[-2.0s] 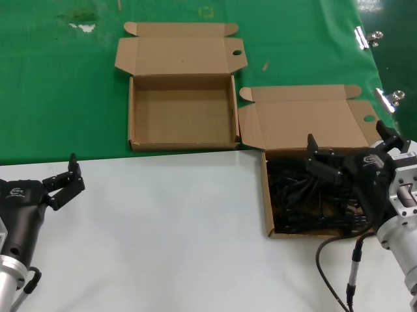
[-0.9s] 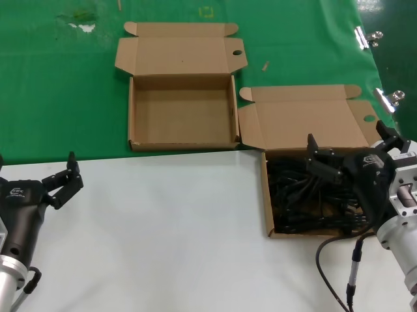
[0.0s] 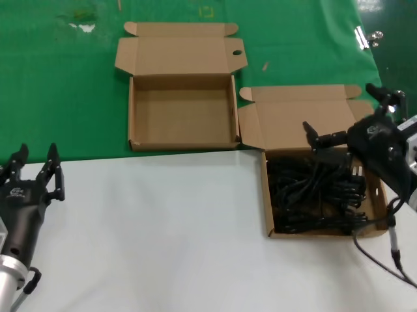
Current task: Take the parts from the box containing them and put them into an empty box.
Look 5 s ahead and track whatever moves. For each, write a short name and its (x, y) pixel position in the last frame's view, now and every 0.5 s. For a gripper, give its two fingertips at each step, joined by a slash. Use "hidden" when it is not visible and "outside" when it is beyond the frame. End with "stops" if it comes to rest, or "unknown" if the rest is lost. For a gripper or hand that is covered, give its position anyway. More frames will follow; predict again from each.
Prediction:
robot's left gripper: (23, 146)/(52, 146) (34, 145)/(43, 145) stops
robot's right gripper: (304, 126)/(363, 86) (296, 140)/(323, 70) (306, 183)/(299, 115) (303, 204)/(284, 142) (302, 204)/(281, 147) (303, 206)/(283, 150) (303, 209)/(284, 154) (299, 208)/(284, 164) (292, 204)/(282, 175) (285, 197)/(282, 188) (293, 183)/(292, 179)

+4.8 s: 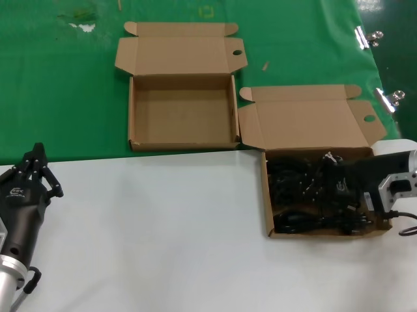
coiled black power cable: (308, 186) (306, 168) (296, 145) (252, 110) (211, 102) (192, 105) (193, 104) (193, 106) (188, 111) (183, 115) (178, 119)
robot's right gripper: (288, 191)/(286, 186) (294, 168)/(293, 164) (276, 137)/(275, 132) (231, 102)/(230, 97) (185, 101)/(184, 97) (168, 106)/(167, 102) (175, 105)/(174, 102) (173, 97)/(171, 91) (173, 98)/(168, 81) (189, 99)/(180, 63) (205, 94)/(205, 40)

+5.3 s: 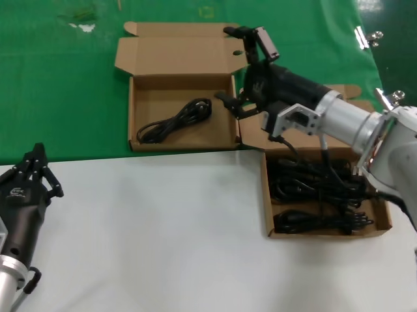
robot's left gripper: (36, 144)/(40, 144) (35, 144)/(42, 144) (24, 146)/(52, 146) (11, 149)/(62, 149) outside/(70, 153) outside/(72, 155) stops
robot's right gripper: (217, 94)/(226, 33) (221, 96)/(232, 34) (236, 112)/(257, 54) (254, 126)/(288, 74) (272, 135)/(318, 92) (291, 139)/(349, 110) (312, 138)/(377, 125) stops

